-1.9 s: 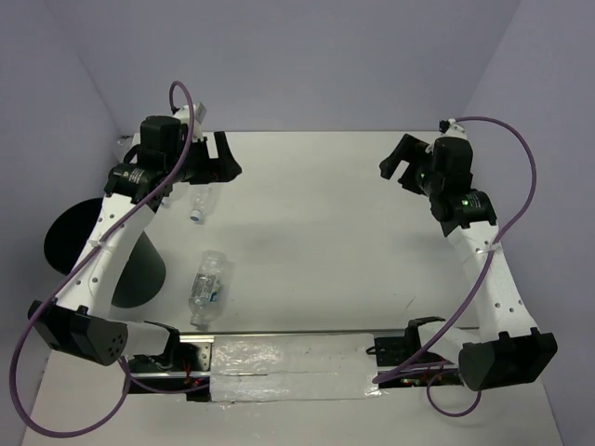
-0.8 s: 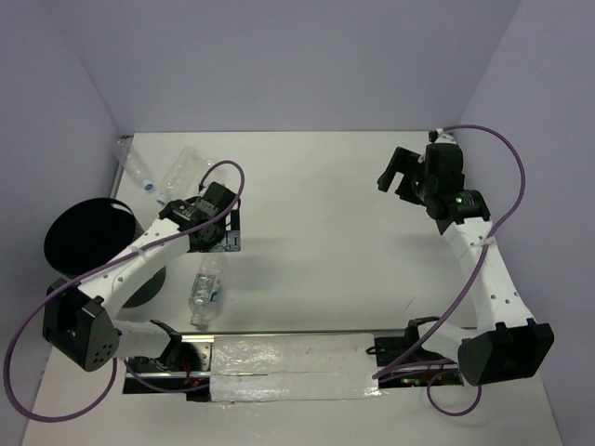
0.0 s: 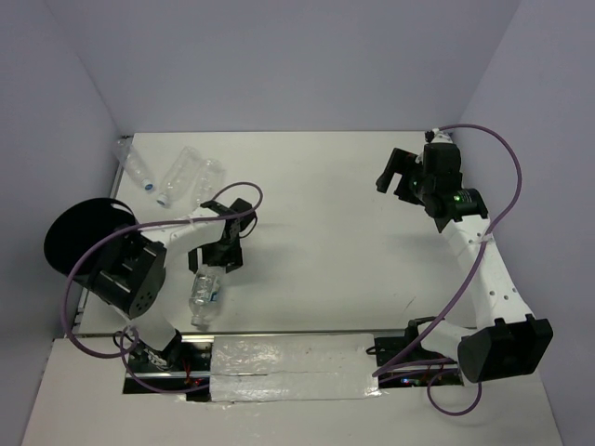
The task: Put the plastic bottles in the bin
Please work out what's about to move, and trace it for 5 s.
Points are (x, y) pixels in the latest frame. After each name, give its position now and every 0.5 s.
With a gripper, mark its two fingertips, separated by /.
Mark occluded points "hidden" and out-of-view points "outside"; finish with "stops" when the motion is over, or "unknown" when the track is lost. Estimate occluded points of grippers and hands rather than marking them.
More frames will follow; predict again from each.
clear bottle with printed label: (206, 288) (215, 264) hidden (74, 204) hidden hidden (107, 248) (107, 248) (107, 248) (107, 248) hidden
clear bottle with blue-white cap: (205, 190) (205, 190) (205, 190) (205, 190) (205, 190) (205, 190) (206, 190) (209, 189) (157, 163) (56, 113) hidden
robot's left gripper: (195, 272)/(225, 271) (206, 245)/(227, 244) (116, 141)/(148, 132) (44, 178)/(78, 161) (60, 175)/(104, 156) (178, 156)/(211, 156) (193, 171)/(222, 171) (198, 182)/(223, 183) (197, 146)/(217, 145) (60, 147)/(88, 131) (56, 213)/(89, 184)

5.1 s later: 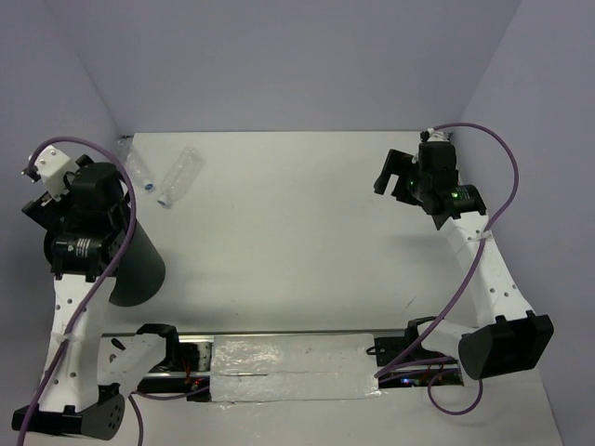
wide clear bottle with white cap: (179, 177) (179, 177) (179, 177) (179, 177) (179, 177) (172, 171) (148, 156) (106, 141) hidden hidden (113, 242)
robot's left gripper: (54, 214)/(87, 184) (102, 131)/(143, 120) (172, 141)/(202, 142) (174, 155)/(199, 158) (175, 166)/(200, 170) (177, 169)/(194, 171) (186, 123)/(210, 122) (86, 149)/(114, 135) (77, 203)/(99, 181) (58, 198)/(88, 165) (95, 115)/(121, 92)
robot's right gripper: (376, 184)/(408, 193) (373, 184)/(405, 193) (371, 186)/(403, 195) (369, 188)/(401, 196) (369, 186)/(400, 194) (368, 185)/(400, 194) (365, 183)/(397, 192) (365, 180)/(398, 189) (366, 184)/(398, 192) (364, 187)/(396, 195) (363, 190)/(394, 198)

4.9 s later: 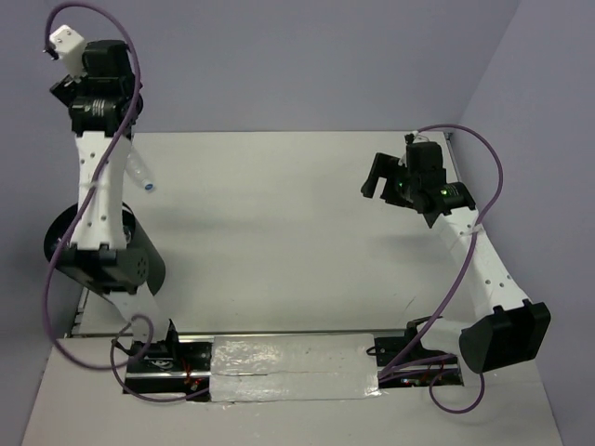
robot's left gripper: (85, 109)/(114, 83) (102, 146)/(125, 126) (116, 167)/(139, 152) (120, 176)/(143, 162) (123, 168)/(147, 156) (135, 105)/(168, 101) (181, 140)/(205, 146) (156, 171)/(179, 174) (151, 179)/(172, 182) (140, 182)/(161, 185) (132, 182)/(151, 185)
robot's right gripper: (363, 189)/(394, 197) (360, 193)/(391, 201) (359, 198)/(390, 206) (358, 200)/(389, 207) (358, 200)/(388, 208) (359, 196)/(390, 204) (361, 196)/(392, 204) (358, 199)/(388, 207) (356, 201)/(387, 208) (354, 202)/(384, 210) (352, 204)/(382, 211)

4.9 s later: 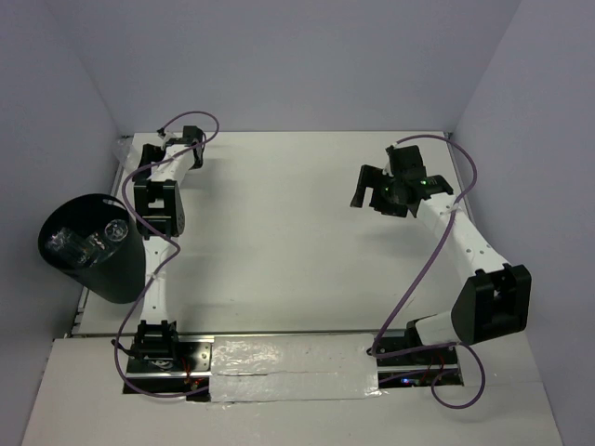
slim clear bottle with blue cap: (135, 165) (135, 165) (138, 164) (165, 121) (133, 126) (89, 165) (59, 199) (64, 212) hidden (74, 243) (74, 243)
robot's left gripper: (133, 181)/(153, 185) (135, 185)/(149, 187) (139, 191)/(147, 192) (165, 154)/(174, 156) (155, 152)/(169, 149) (116, 215)/(128, 207) (100, 243)/(110, 232) (94, 249)/(117, 224) (90, 183)/(122, 159) (137, 134)/(171, 118) (197, 111)/(229, 108)
robot's right gripper: (352, 204)/(382, 211) (351, 205)/(381, 212) (350, 204)/(380, 211) (348, 203)/(378, 209) (349, 198)/(380, 204) (346, 201)/(376, 206) (344, 201)/(375, 206) (343, 202)/(373, 206) (343, 202)/(373, 206) (347, 196)/(379, 201) (390, 147)/(430, 152)

